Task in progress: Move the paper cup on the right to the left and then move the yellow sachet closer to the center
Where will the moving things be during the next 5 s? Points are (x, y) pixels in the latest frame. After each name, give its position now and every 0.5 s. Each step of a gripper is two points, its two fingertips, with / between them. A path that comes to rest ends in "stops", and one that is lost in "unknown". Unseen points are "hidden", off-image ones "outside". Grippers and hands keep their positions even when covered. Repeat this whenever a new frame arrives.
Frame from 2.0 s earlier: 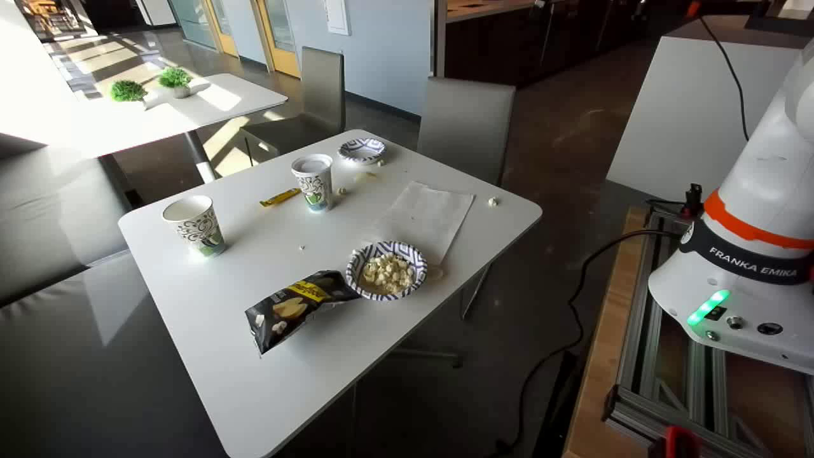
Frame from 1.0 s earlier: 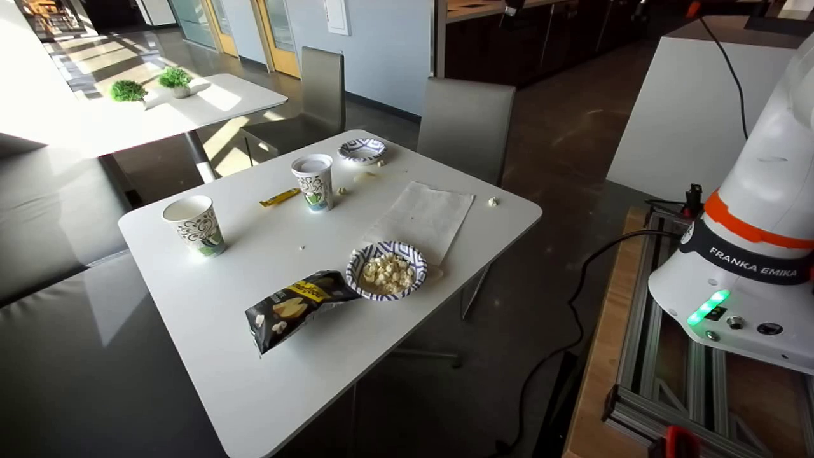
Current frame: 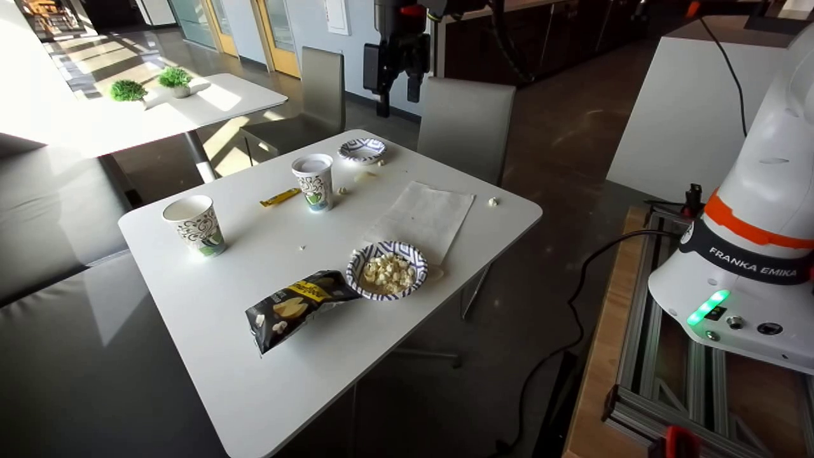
patterned paper cup: (314, 182) (314, 182) (314, 182) (314, 182) (314, 182) (314, 182) (314, 182) (309, 181) (304, 181) (269, 173) (235, 207)
gripper: (412, 101)/(385, 116) (413, 96)/(385, 110) (395, 113)/(355, 119) (356, 139)/(314, 137) (349, 150)/(310, 146) (344, 165)/(314, 160) (334, 164)/(323, 162) (332, 168)/(325, 167) (323, 165)/(321, 165) (292, 151)/(289, 151) (260, 180)/(257, 180)

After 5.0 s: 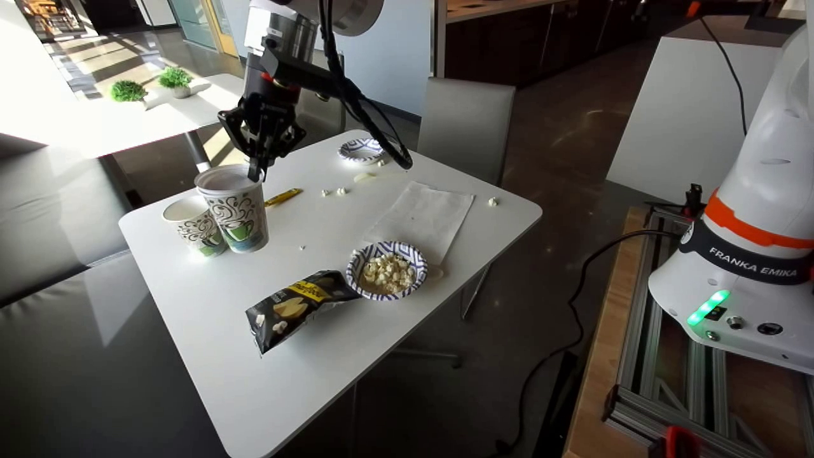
patterned paper cup: (235, 207) (241, 234) (261, 251) stops
gripper: (260, 180)/(257, 180) (259, 209)/(256, 210) (279, 228)/(276, 229) (280, 212)/(251, 217) (302, 142)/(255, 137) (317, 148)/(274, 141) (309, 150)/(266, 144) (294, 183)/(256, 189) (273, 166)/(241, 176) (273, 177)/(256, 184) (269, 188)/(269, 188)

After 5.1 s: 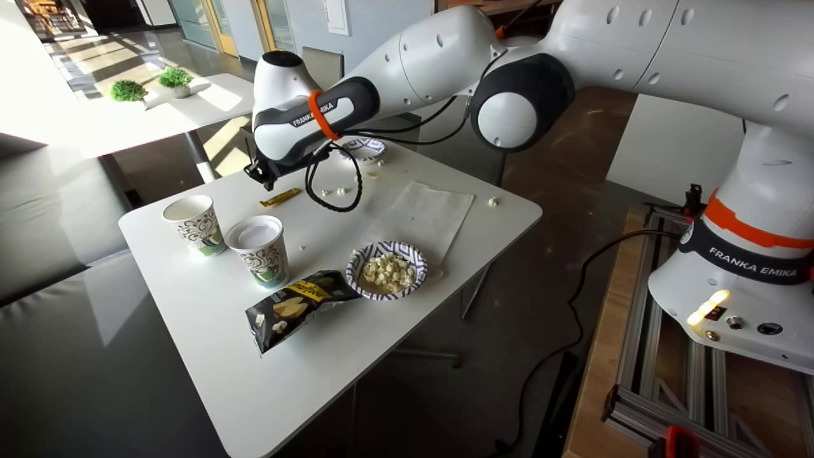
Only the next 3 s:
yellow sachet: (280, 197) (280, 198) (282, 205) (294, 212) (299, 214) (304, 217) (308, 219)
gripper: (270, 187)/(269, 187) (276, 196)/(276, 196) (275, 201)/(275, 202) (297, 209)/(297, 209) (305, 216)/(304, 216) (289, 147)/(267, 150) (329, 110)/(295, 117)

